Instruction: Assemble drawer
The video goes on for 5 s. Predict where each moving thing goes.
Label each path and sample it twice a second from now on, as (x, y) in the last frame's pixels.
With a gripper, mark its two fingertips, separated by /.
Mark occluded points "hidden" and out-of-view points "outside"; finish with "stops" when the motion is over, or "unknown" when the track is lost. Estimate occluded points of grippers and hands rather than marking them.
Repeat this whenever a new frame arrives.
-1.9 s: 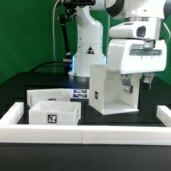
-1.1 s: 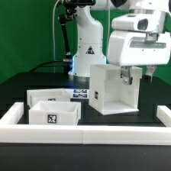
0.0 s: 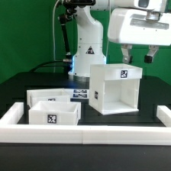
white drawer housing: (115, 89) (115, 89) (115, 89) (115, 89) (115, 89) (115, 90) (117, 94) (119, 96) (121, 97) (122, 99) (123, 100)
gripper: (130, 62)/(147, 62) (128, 61)/(145, 60) (123, 71)/(140, 69) (123, 73)/(137, 71) (130, 72)/(131, 72) (130, 72)/(131, 72) (133, 75)/(134, 75) (137, 78)/(138, 78) (141, 79)/(142, 79) (144, 82)/(145, 82) (144, 82)/(146, 82)

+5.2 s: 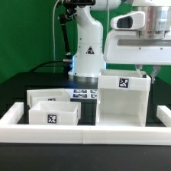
white drawer housing: (123, 99) (124, 97) (127, 96) (132, 96) (140, 96) (147, 99) (149, 104) (150, 106) stops
gripper: (146, 83)/(148, 83) (149, 82)/(150, 83) (147, 83)/(149, 83) (147, 83)/(148, 84) (146, 84)/(147, 84) (150, 86)/(151, 87) (154, 92)/(155, 92) (155, 93)/(156, 93) (149, 87)/(161, 94) (143, 72)/(166, 75) (140, 74)/(168, 76)

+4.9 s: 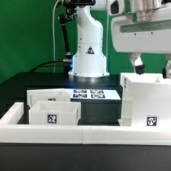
white drawer with knob: (55, 115) (55, 115) (55, 115) (55, 115) (55, 115) (55, 115) (55, 115) (55, 115) (53, 115) (51, 115) (54, 114)
gripper: (142, 74)/(167, 77) (130, 75)/(164, 74) (112, 74)/(144, 71) (65, 80)/(94, 78) (60, 85)/(89, 84) (59, 98)/(87, 97) (58, 112)/(86, 112) (58, 118)/(85, 119) (67, 118)/(77, 118) (71, 118)/(72, 118) (72, 117)/(73, 117)

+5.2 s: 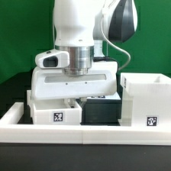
white drawer with knob: (56, 113) (60, 114) (65, 114) (69, 115) (82, 116) (93, 116) (99, 116) (104, 117) (110, 117) (110, 117) (111, 117)
gripper: (73, 115)/(75, 115) (72, 114)/(74, 114) (74, 112)/(75, 111) (71, 112)/(72, 111) (77, 113)/(77, 112) (81, 113)/(81, 113) (94, 114)/(94, 113) (95, 115)/(95, 115) (99, 116)/(99, 115) (99, 116)/(99, 115) (101, 116)/(101, 115)

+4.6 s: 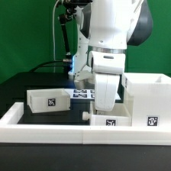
white drawer housing: (151, 106) (151, 106) (153, 106) stops
white drawer with knob: (110, 117) (111, 117) (114, 117) (119, 118) (119, 118) (119, 119) stops
gripper: (100, 116)/(100, 115) (101, 116)/(101, 115) (102, 116)/(102, 115) (108, 116)/(107, 115) (109, 116)/(109, 115) (109, 119)/(108, 112) (105, 112)/(105, 103) (89, 104)/(88, 94) (81, 111)/(81, 100) (77, 117)/(77, 106) (84, 122)/(84, 110)

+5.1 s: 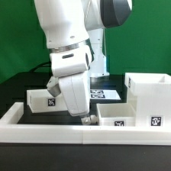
white drawer with knob: (118, 119) (118, 119) (119, 119) (121, 118) (127, 118) (129, 118) (141, 118) (147, 118) (149, 118) stops
gripper: (86, 122)/(86, 110) (87, 123)/(90, 111) (92, 123)/(94, 111) (97, 123)/(98, 112) (103, 124)/(102, 112) (105, 125)/(103, 113) (119, 125)/(112, 113) (121, 125)/(114, 114) (126, 125)/(119, 114) (98, 123)/(94, 112) (74, 105)/(74, 97)

